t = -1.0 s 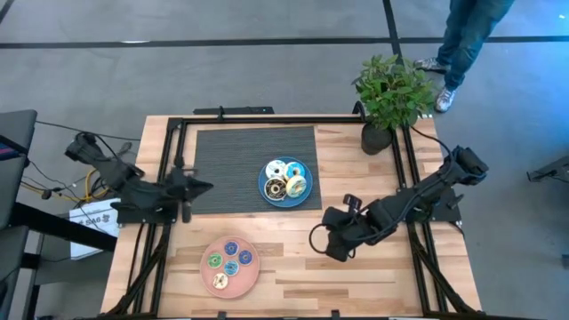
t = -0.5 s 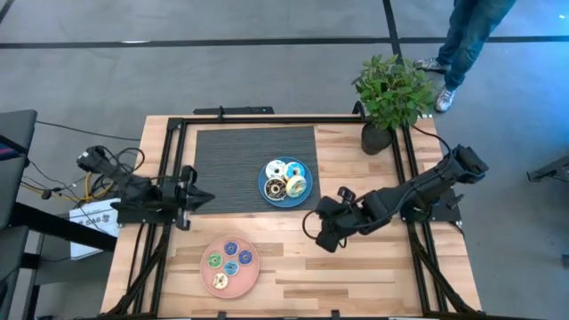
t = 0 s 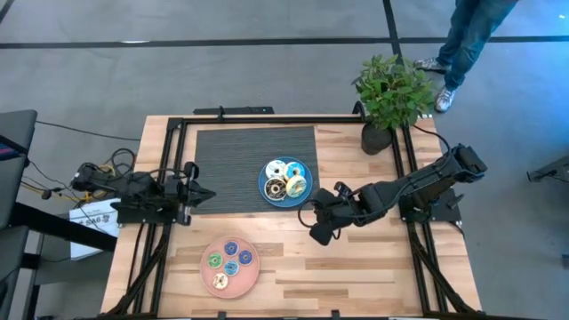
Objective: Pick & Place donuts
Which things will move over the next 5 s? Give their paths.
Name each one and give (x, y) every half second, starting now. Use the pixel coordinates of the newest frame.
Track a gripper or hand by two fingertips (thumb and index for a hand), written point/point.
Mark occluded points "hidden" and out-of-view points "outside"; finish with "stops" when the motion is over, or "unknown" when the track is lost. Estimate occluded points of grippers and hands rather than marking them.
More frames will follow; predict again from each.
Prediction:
robot's right gripper: (315, 212)/(315, 212) (314, 213)/(314, 213) (313, 213)/(313, 213) (316, 215)/(316, 215) (327, 209)/(327, 209) (337, 197)/(337, 197) (344, 196)/(344, 196) (351, 195)/(351, 195) (356, 192)/(356, 192) stops

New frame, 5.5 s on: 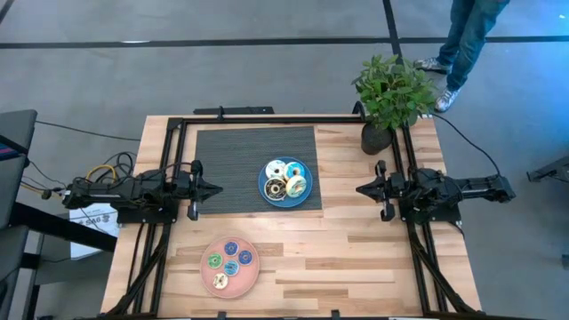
hand on the left: outside outside outside outside outside outside outside (2, 283)/(8, 288) (3, 293)/(11, 289) stops

